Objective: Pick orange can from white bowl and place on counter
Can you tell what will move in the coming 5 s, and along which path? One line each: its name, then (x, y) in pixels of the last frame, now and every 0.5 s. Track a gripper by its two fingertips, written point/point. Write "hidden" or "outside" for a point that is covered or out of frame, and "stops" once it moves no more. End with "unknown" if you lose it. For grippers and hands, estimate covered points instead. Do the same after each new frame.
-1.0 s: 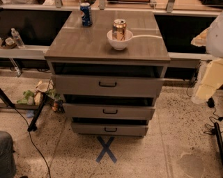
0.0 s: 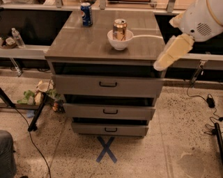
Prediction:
orange can: (119, 31) (119, 31) (119, 31) (119, 31) (119, 31) (119, 31) (119, 31) (119, 31) (119, 31) (121, 29) (121, 27)
robot gripper with yellow fingers: (157, 67)/(170, 22) (136, 56)/(157, 20) (133, 50)/(156, 15) (129, 47)/(151, 17) (123, 39)/(142, 19) (119, 36)/(134, 19) (115, 34)/(128, 20) (113, 34)/(125, 21) (112, 31)/(122, 22) (115, 27)/(122, 21) (115, 24)/(122, 18)

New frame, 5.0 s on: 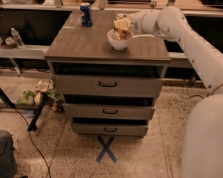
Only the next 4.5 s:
orange can: (121, 27) (124, 17) (130, 13) (138, 16) (146, 23) (147, 27) (146, 32) (147, 33) (145, 33) (145, 33)
robot gripper with yellow fingers: (115, 24)/(122, 18) (118, 12)/(125, 7) (124, 8)/(132, 3) (132, 11)/(139, 6) (139, 18)/(146, 13) (140, 24)/(148, 18) (139, 29)/(147, 22) (139, 32)/(148, 23) (134, 36)/(148, 22) (139, 33)/(154, 21)

